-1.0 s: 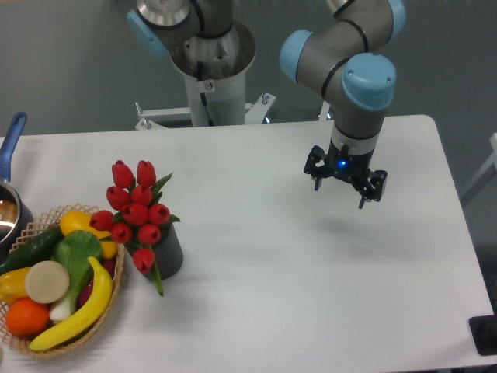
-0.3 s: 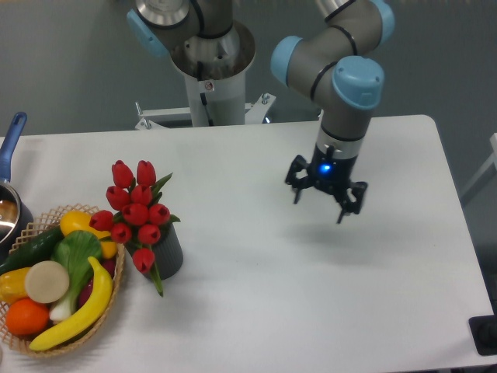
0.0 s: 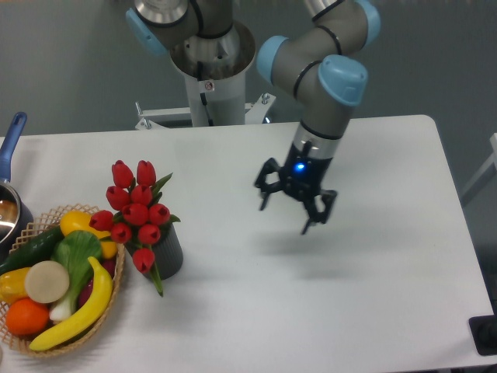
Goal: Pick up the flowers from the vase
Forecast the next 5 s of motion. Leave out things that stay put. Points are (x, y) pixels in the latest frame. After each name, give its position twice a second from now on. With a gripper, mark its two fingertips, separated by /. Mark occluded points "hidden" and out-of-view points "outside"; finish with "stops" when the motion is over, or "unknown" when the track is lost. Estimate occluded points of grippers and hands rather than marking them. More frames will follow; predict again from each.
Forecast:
red tulip bouquet: (137, 218) (137, 218) (137, 218) (137, 218) (126, 212) (121, 209) (130, 195) (140, 178) (180, 171) (242, 171) (304, 172)
gripper: (310, 228)/(271, 207) (232, 236)/(197, 203) (175, 225)/(147, 188) (159, 234)/(133, 196) (139, 239)/(119, 204) (126, 225)/(126, 225) (125, 224)/(125, 224) (131, 204)/(130, 203) (148, 176)/(147, 175) (189, 164)/(188, 163) (277, 175)/(275, 174)

